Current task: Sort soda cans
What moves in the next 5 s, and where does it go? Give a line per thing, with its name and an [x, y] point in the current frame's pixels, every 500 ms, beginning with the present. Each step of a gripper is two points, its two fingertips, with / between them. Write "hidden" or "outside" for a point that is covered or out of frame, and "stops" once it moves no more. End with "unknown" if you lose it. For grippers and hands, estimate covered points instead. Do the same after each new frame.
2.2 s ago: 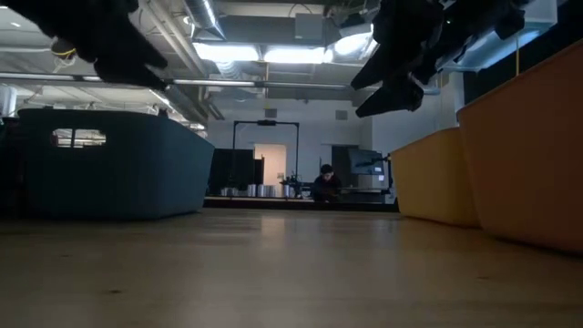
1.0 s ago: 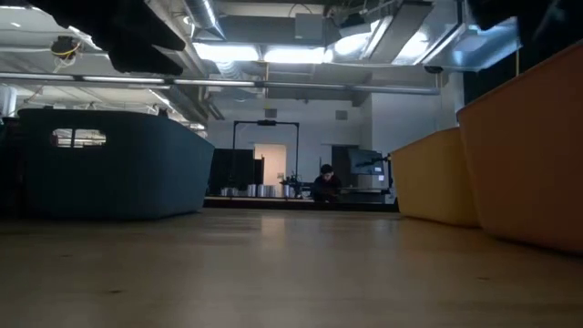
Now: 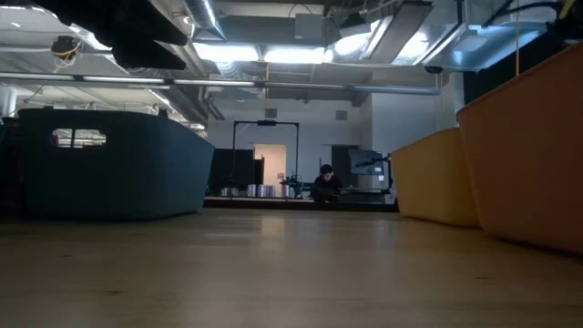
robot's right gripper: outside outside outside outside outside outside outside outside outside outside/[579, 127] outside

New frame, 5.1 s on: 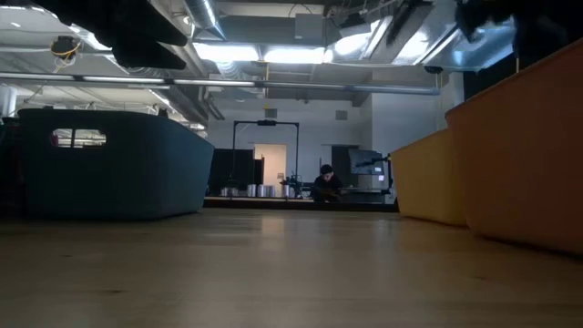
red soda can: hidden hidden hidden hidden hidden hidden hidden hidden hidden [416, 60] [452, 32]
robot's left gripper: [186, 64]/[186, 42] [186, 64]/[186, 42] [188, 62]/[189, 41] [190, 73]/[196, 57] stops
robot's right gripper: outside/[579, 96] [441, 52]/[458, 62] [403, 99]/[427, 96] [404, 108]/[431, 109] [410, 148]/[438, 148] [415, 171]/[444, 168] [422, 175]/[443, 172] [424, 156]/[445, 153] [415, 100]/[435, 101] [413, 45]/[433, 58] outside/[478, 7]

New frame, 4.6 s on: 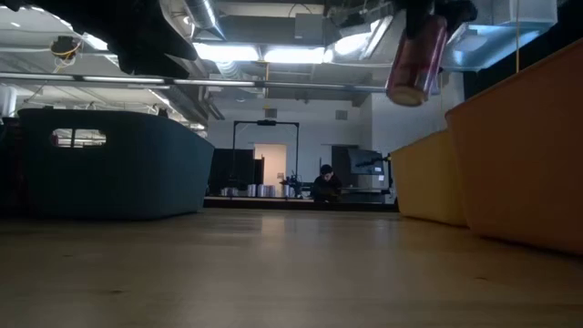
red soda can: [416, 60] [461, 25] [493, 75] hidden hidden hidden hidden hidden hidden hidden hidden
robot's left gripper: [189, 74]/[197, 57] [190, 73]/[197, 56] [190, 73]/[197, 56] [190, 73]/[197, 56] [190, 73]/[197, 57] [190, 73]/[197, 57] [174, 59]/[190, 46] [145, 88]/[172, 87] [141, 114]/[166, 118] [149, 115]/[169, 122] [144, 121]/[170, 128]
robot's right gripper: [417, 32]/[437, 49] outside/[492, 3] [507, 38]/[528, 54] [508, 98]/[510, 110] [517, 140]/[508, 144] [524, 56]/[509, 82] [367, 14]/[378, 42] [306, 76]/[318, 93] [311, 97]/[320, 114] [304, 90]/[316, 111] [303, 86]/[315, 107]

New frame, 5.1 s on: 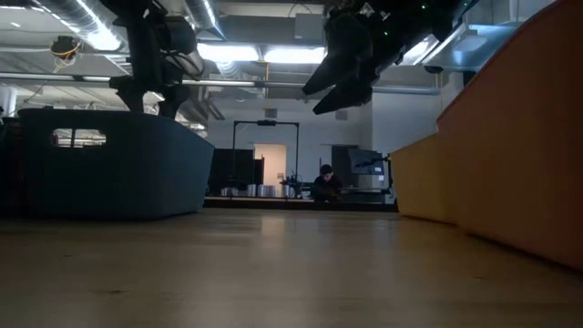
robot's left gripper: [144, 122]/[170, 129] [142, 138]/[165, 148] [135, 134]/[149, 145] [135, 141]/[146, 155] [134, 150]/[142, 164] [132, 157]/[137, 170] [132, 164]/[139, 173] [130, 167]/[138, 174] [138, 162]/[145, 169] [169, 118]/[177, 124] [208, 82]/[214, 83]
robot's right gripper: [303, 86]/[315, 107] [300, 90]/[312, 111] [294, 127]/[307, 142] [290, 123]/[302, 141] [288, 120]/[300, 139] [288, 120]/[300, 139] [288, 120]/[300, 139] [288, 120]/[300, 139] [289, 121]/[300, 139] [306, 102]/[318, 120] [359, 65]/[364, 95]

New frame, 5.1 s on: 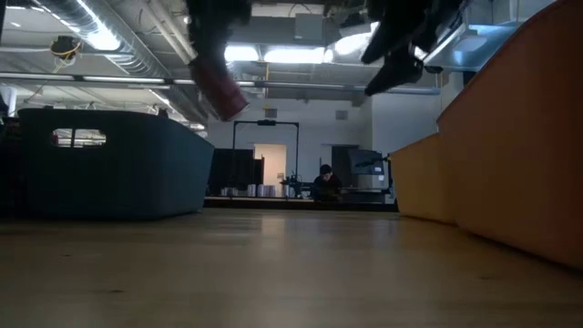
red soda can: [218, 86] [227, 80] [220, 96] [209, 118] [205, 146] [204, 155] [204, 156] stops
robot's left gripper: [219, 77]/[224, 76] [242, 60]/[244, 50] [223, 93]/[218, 82] [213, 110]/[207, 99] [220, 132]/[214, 121] [244, 140]/[244, 128] [249, 140]/[251, 128] [261, 137]/[266, 125] [231, 87]/[227, 69] [155, 13]/outside [100, 55]/[88, 22]
robot's right gripper: [364, 55]/[368, 88] [353, 34]/[354, 78] [307, 54]/[316, 86] [258, 131]/[259, 132] [250, 157]/[250, 158] [242, 181]/[242, 181] [243, 182]/[243, 182] [243, 180]/[243, 180] [254, 140]/[255, 140] [225, 22]/[226, 24] outside/[181, 47]

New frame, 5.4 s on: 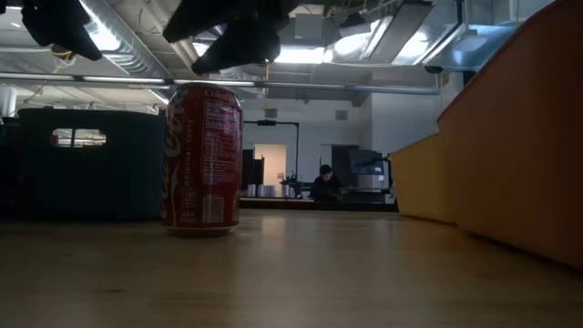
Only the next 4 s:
red soda can: [202, 159] [202, 159] [200, 159] [200, 159] [200, 159] [202, 157] [203, 157] [208, 154] [224, 146]
robot's right gripper: [165, 25]/[193, 61] [169, 83]/[200, 106] [165, 96]/[198, 117] [168, 107]/[202, 129] [165, 106]/[199, 129] [171, 127]/[201, 153] [163, 114]/[198, 144] [165, 108]/[193, 133] [219, 52]/[236, 77]

